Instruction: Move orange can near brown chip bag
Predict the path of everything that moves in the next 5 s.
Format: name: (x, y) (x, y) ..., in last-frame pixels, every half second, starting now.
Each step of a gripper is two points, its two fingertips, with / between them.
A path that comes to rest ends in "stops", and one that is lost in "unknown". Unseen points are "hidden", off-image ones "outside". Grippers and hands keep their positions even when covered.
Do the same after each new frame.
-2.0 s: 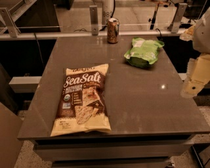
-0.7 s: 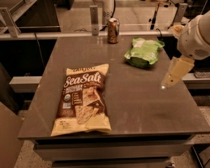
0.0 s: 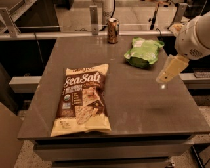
robot gripper: (158, 80)/(170, 29) (148, 75)/(168, 29) (139, 70)/(165, 30) (133, 65)/(161, 31) (130, 64)/(158, 31) (120, 57)/(149, 27) (110, 51)/(138, 21) (108, 48)/(136, 22) (106, 45)/(134, 23) (104, 43)/(132, 23) (103, 40)/(129, 22)

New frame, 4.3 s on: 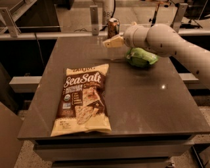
orange soda can: (113, 31) (113, 31) (113, 31) (113, 31) (113, 31) (111, 31) (109, 31) (107, 30) (105, 24) (99, 19) (94, 17)
robot gripper: (104, 44)/(133, 23) (103, 41)/(130, 22) (102, 39)/(128, 22) (100, 37)/(125, 21) (99, 36)/(122, 22) (99, 35)/(114, 24) (100, 33)/(108, 25) (100, 31)/(105, 25) (97, 25)/(103, 19) (91, 21)/(98, 12) (86, 20)/(93, 10)

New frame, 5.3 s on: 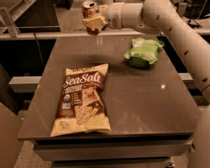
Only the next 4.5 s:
orange soda can: (92, 18) (87, 22) (85, 28) (85, 35) (86, 41) (90, 44) (93, 47) (96, 52) (94, 53) (93, 53)
robot gripper: (83, 22)/(90, 11) (78, 27)/(85, 15) (76, 33)/(83, 20) (76, 40)/(83, 27) (77, 46)/(84, 33) (81, 49)/(87, 36) (85, 53)/(91, 39) (88, 57)/(94, 44) (85, 58)/(94, 44) (83, 58)/(93, 44)

